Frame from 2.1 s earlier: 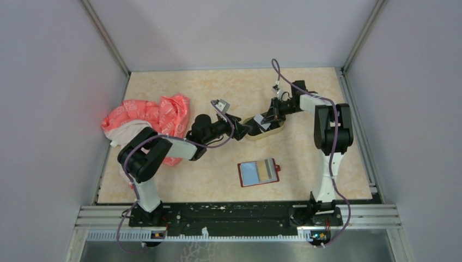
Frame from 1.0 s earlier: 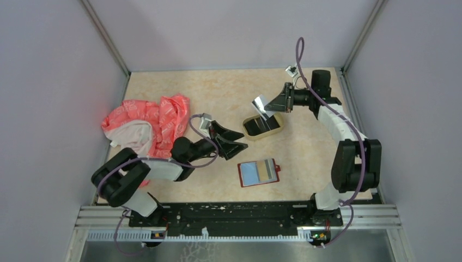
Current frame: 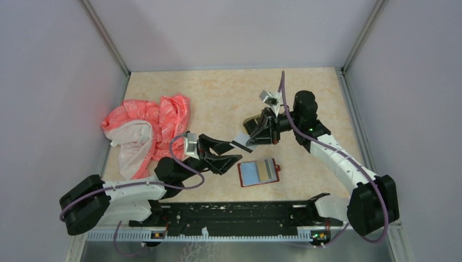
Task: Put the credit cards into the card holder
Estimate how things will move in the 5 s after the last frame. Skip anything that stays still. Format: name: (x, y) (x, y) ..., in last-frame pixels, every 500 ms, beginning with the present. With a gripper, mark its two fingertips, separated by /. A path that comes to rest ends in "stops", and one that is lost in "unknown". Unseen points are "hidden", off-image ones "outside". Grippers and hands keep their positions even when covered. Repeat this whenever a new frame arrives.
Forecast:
silver credit card with black stripe: (243, 143) (240, 146) (237, 151) (232, 152) (232, 156) (233, 157) (235, 161) (241, 168) (248, 172) stops
robot's left gripper: (238, 144)/(242, 155) (237, 146)/(237, 146) (233, 151)/(233, 151) (224, 148)/(228, 155) (228, 154)/(229, 160) (229, 156)/(230, 159) (229, 158)/(229, 158) (236, 170)/(236, 170) (244, 169)/(244, 169) stops
robot's right gripper: (245, 143)/(245, 143) (243, 148)/(242, 146) (240, 161)/(237, 151) (236, 158)/(236, 158) (237, 163)/(237, 162) (236, 164)/(236, 164) (239, 167)/(236, 155) (262, 167)/(261, 144) (268, 170)/(266, 154) (267, 172)/(264, 164) (269, 170)/(266, 163)

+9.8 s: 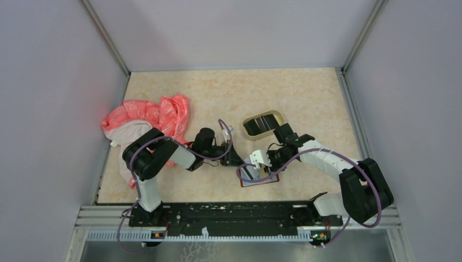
robot's right gripper: (269, 171)/(267, 164) (269, 171)/(267, 164) (269, 171)/(267, 164) (269, 172)/(267, 164) (268, 175)/(264, 165) (263, 172)/(260, 162) (261, 177)/(256, 164) stops

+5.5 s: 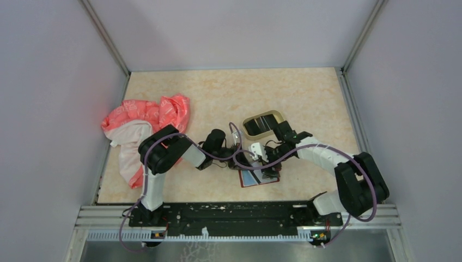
robot's right gripper: (262, 177)/(259, 162) (264, 172)/(262, 156) (265, 171)/(262, 156) (264, 174)/(260, 159) (265, 173)/(261, 160) (263, 175)/(259, 162) (251, 176)/(250, 174) (246, 175)/(246, 175) (248, 173)/(248, 172) (252, 171)/(252, 171) (254, 174)/(254, 174)

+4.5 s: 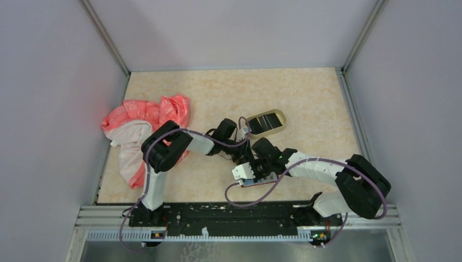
robot's right gripper: (252, 171)/(252, 171) (254, 175)/(254, 174) (256, 166)/(256, 165) (257, 165)/(257, 164) (259, 159)/(259, 159) (261, 159)/(260, 159) (261, 159)/(261, 158) (257, 159)/(257, 158) (258, 162)/(258, 161) stops

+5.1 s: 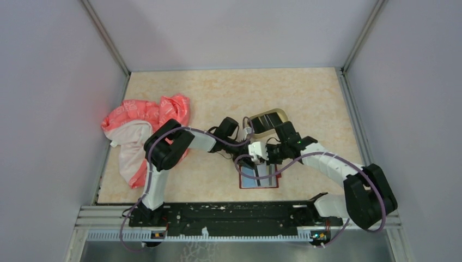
robot's right gripper: (262, 161)/(262, 158) (273, 164)/(273, 161) (279, 169)/(278, 167) (276, 168)/(276, 166) (273, 167)/(272, 165) (277, 166)/(276, 164) (276, 171)/(275, 169) (275, 171)/(274, 169) (269, 168)/(268, 165) (259, 170)/(258, 167) (251, 176)/(251, 175)

